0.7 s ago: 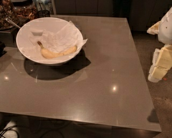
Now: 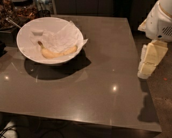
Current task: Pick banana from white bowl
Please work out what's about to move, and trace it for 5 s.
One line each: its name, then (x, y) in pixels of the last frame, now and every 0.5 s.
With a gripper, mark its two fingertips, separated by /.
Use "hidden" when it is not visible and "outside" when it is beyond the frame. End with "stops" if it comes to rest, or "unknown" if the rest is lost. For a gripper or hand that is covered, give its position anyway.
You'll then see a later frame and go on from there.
robot gripper: (145, 74)/(142, 77) (130, 71)/(128, 75) (123, 69)/(121, 73) (107, 63)/(105, 67) (93, 60)/(92, 64) (82, 57)/(82, 61) (72, 56)/(72, 59) (67, 54)/(67, 57) (61, 52)/(61, 54) (57, 51)/(57, 53) (57, 53)/(57, 53)

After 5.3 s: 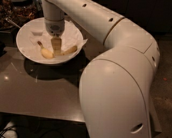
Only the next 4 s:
yellow banana: (56, 53) (57, 53) (57, 54) (56, 53) (56, 53) (55, 53) (53, 53) (50, 52) (48, 52)
robot gripper: (57, 55)/(58, 53) (59, 56)/(59, 53) (61, 57)/(61, 53) (61, 58)/(61, 53) (62, 58)/(61, 53) (62, 58)/(61, 53) stops

